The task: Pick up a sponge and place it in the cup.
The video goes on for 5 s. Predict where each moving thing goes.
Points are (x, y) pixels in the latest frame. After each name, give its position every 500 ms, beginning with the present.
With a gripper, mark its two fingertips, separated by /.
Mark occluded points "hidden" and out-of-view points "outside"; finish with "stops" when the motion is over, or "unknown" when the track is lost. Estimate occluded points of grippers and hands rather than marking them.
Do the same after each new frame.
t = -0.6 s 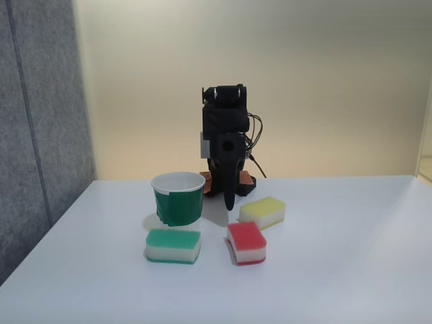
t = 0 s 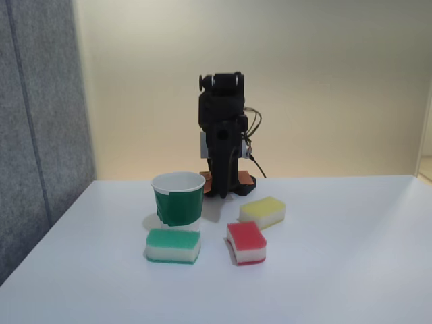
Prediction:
red and white sponge: (246, 242) (246, 242) (246, 242) (246, 242) (246, 242) (246, 242) (249, 242) (259, 239) (244, 199) (211, 151) (184, 157)
black robot gripper: (223, 196)/(223, 198) (230, 206)/(231, 208) (238, 216)/(239, 218) (244, 219)/(249, 221) (250, 221)/(260, 222) (237, 225)/(267, 225) (227, 236)/(270, 235) (244, 237)/(271, 235) (235, 195)/(253, 197) (204, 146)/(224, 153) (180, 155)/(194, 164)

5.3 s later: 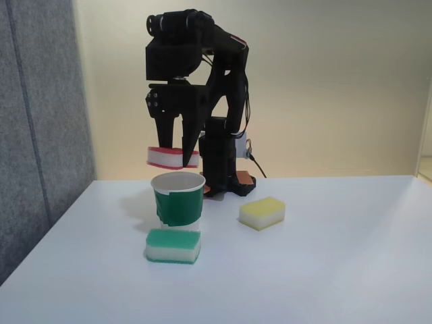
red and white sponge: (173, 158) (176, 192) stops
black robot gripper: (167, 156)/(185, 166) (155, 155)/(190, 161) (211, 134)/(246, 143) (247, 146)/(253, 150) (241, 167)/(245, 171) (234, 188)/(236, 191) (228, 209)/(228, 212) stops

